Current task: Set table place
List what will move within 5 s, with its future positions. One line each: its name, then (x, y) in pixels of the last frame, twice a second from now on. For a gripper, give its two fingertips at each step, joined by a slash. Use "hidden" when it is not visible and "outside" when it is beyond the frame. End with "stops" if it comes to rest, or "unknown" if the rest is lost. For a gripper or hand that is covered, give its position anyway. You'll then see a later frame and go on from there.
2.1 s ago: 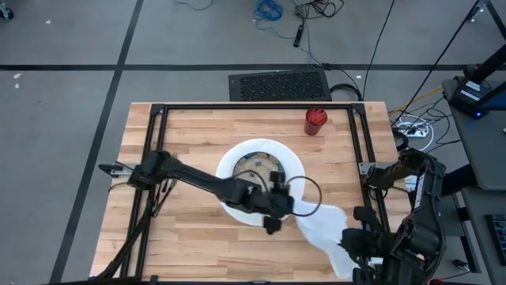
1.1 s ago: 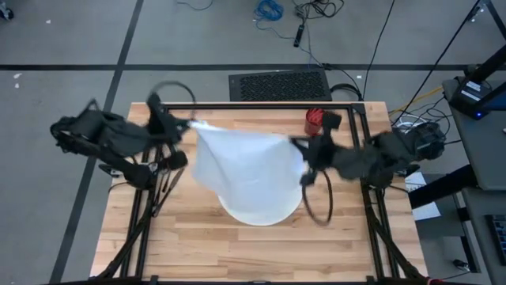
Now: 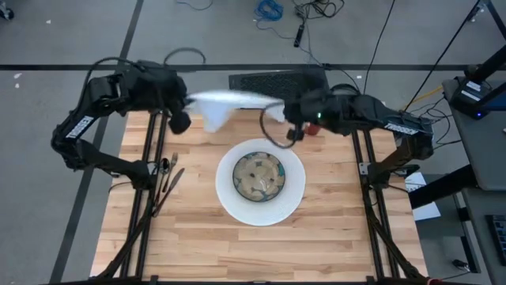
white cloth napkin: (236, 106) (250, 146) (251, 185) (251, 189) stops
robot's left gripper: (194, 101)/(194, 101) (203, 163)/(203, 163) (214, 226)/(214, 226) (210, 235)/(210, 235) (205, 229)/(205, 235) (217, 202)/(216, 209) (221, 184)/(220, 191) (239, 174)/(240, 179) (259, 157)/(262, 160) (270, 145)/(274, 147) (286, 144)/(289, 146)
robot's right gripper: (284, 102)/(284, 102) (287, 178)/(287, 178) (283, 231)/(283, 231) (284, 242)/(284, 240) (298, 244)/(300, 233) (300, 240)/(306, 236) (299, 242)/(304, 239) (303, 238)/(303, 238) (314, 212)/(314, 212) (286, 231)/(286, 231) (289, 237)/(289, 237)

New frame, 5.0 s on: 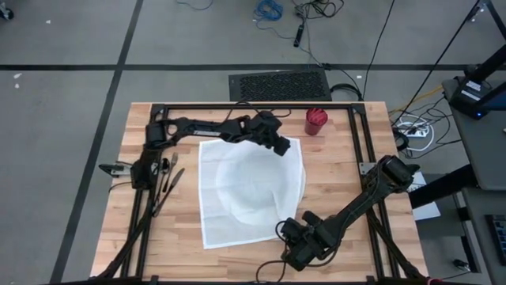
robot's left gripper: (286, 144)/(289, 146) (289, 148)/(292, 150) (290, 149)/(295, 153) (289, 146)/(294, 152) (243, 129)/(248, 138) (199, 127)/(206, 136) (191, 135)/(197, 143) (209, 138)/(215, 146) (241, 141)/(247, 148) (265, 140)/(271, 146) (278, 141)/(283, 147)
robot's right gripper: (289, 237)/(289, 237) (287, 238)/(287, 238) (284, 235)/(284, 235) (280, 232)/(280, 232) (279, 228)/(279, 228) (264, 216)/(264, 216) (243, 215)/(243, 215) (245, 233)/(245, 233) (251, 239)/(251, 239) (257, 237)/(257, 237) (257, 238)/(257, 238)

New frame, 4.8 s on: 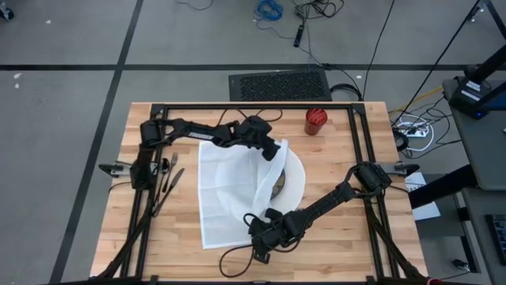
white cloth napkin: (240, 192) (240, 192) (240, 192) (242, 190) (246, 187) (244, 187) (243, 182) stops
robot's left gripper: (275, 141)/(280, 147) (283, 143)/(288, 148) (284, 146)/(288, 150) (288, 142)/(288, 142) (293, 123)/(293, 123) (284, 123)/(284, 123) (272, 107)/(272, 107) (265, 110)/(265, 110) (267, 114)/(267, 114) (270, 122)/(270, 122) (270, 123)/(270, 123)
robot's right gripper: (257, 238)/(257, 238) (258, 238)/(258, 238) (257, 238)/(257, 238) (259, 238)/(259, 238) (278, 241)/(278, 241) (273, 241)/(273, 241) (257, 242)/(257, 242) (254, 240)/(254, 240) (254, 217)/(256, 214) (244, 205)/(247, 198) (248, 198)/(250, 195)

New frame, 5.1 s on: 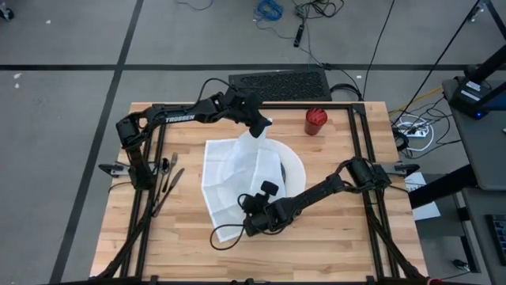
white cloth napkin: (243, 181) (243, 180) (243, 180) (243, 180) (245, 181) (249, 183) (252, 181) (256, 181) (253, 182) (248, 183) (244, 184)
robot's left gripper: (271, 123)/(271, 123) (270, 123)/(270, 123) (271, 124)/(271, 124) (270, 121)/(270, 121) (281, 121)/(281, 121) (282, 123)/(282, 123) (288, 123)/(288, 123) (285, 108)/(285, 108) (280, 116)/(280, 116) (262, 119)/(262, 119) (236, 128)/(236, 128)
robot's right gripper: (249, 198)/(250, 196) (248, 199)/(249, 199) (247, 200)/(248, 199) (259, 201)/(259, 201) (285, 213)/(285, 213) (297, 221)/(297, 221) (309, 213)/(309, 213) (318, 205)/(318, 205) (296, 208)/(296, 208) (276, 215)/(276, 215) (254, 224)/(254, 224)

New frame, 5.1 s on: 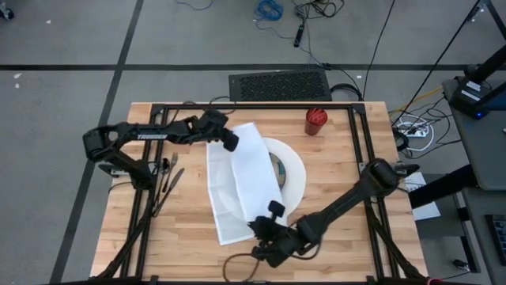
robot's left gripper: (232, 132)/(232, 132) (222, 138)/(222, 138) (215, 138)/(215, 138) (213, 135)/(213, 135) (211, 140)/(211, 140) (209, 140)/(209, 140) (212, 141)/(212, 141) (213, 141)/(213, 141) (212, 140)/(215, 143) (215, 164)/(216, 169) (214, 193)/(215, 199)
robot's right gripper: (248, 224)/(248, 224) (234, 228)/(234, 228) (224, 231)/(224, 231) (220, 231)/(220, 231) (220, 232)/(220, 232) (218, 236)/(218, 236) (220, 237)/(220, 237) (223, 239)/(223, 238) (224, 246)/(226, 237) (256, 235)/(260, 226) (269, 230)/(273, 223)

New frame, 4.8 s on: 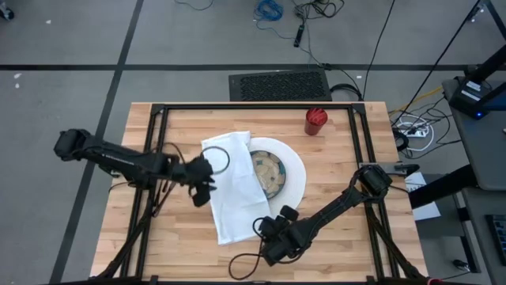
white cloth napkin: (236, 187) (236, 187) (236, 187) (239, 191) (245, 201) (252, 210) (260, 212) (265, 213) (266, 215) (261, 221) (254, 226)
robot's left gripper: (215, 183)/(216, 188) (210, 204)/(211, 210) (208, 214)/(208, 220) (207, 215)/(207, 222) (208, 216)/(208, 222) (209, 212)/(210, 219) (214, 199)/(216, 206) (220, 192)/(222, 198) (216, 207)/(217, 213) (202, 227)/(203, 233) (203, 240)/(203, 247)
robot's right gripper: (268, 232)/(272, 225) (271, 226)/(278, 221) (267, 231)/(274, 228) (271, 228)/(271, 228) (294, 242)/(294, 242) (309, 238)/(309, 238) (327, 224)/(327, 224) (328, 217)/(329, 217) (306, 231)/(314, 222) (295, 257)/(301, 248) (293, 255)/(300, 246)

